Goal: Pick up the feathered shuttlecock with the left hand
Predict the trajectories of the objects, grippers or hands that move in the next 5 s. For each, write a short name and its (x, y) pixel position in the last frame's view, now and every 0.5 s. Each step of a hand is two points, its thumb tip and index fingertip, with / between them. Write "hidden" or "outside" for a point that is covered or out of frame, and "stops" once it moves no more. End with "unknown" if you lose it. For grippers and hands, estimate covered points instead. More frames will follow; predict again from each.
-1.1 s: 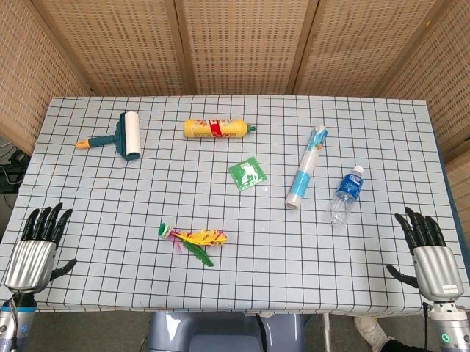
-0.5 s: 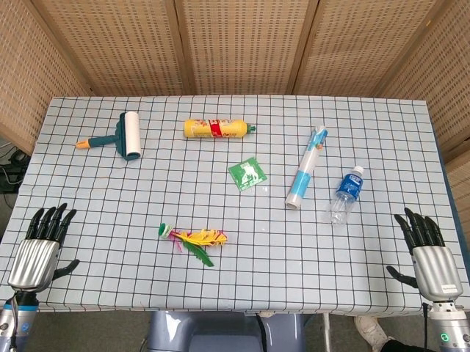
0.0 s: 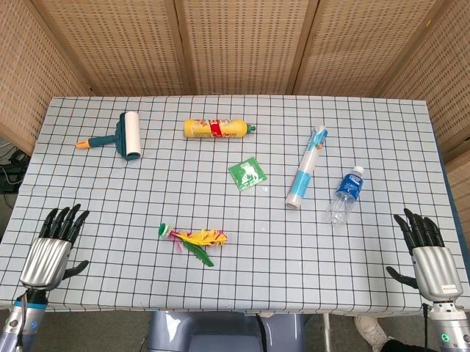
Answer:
colorful feathered shuttlecock: (193, 239) (193, 239) (193, 239) (193, 239) (193, 239) (192, 238) (192, 236) (190, 228) (182, 217) (167, 215) (161, 219)
left robot hand: (88, 262)/(89, 211) (142, 239)/(153, 202) (184, 239)/(195, 214) (199, 240)/(209, 219) (200, 242)/(209, 225) (198, 241)/(206, 229) (197, 238)/(203, 230) (195, 233)/(200, 225) (188, 222)/(188, 215) (166, 218)/(163, 209) (157, 222)/(154, 210)

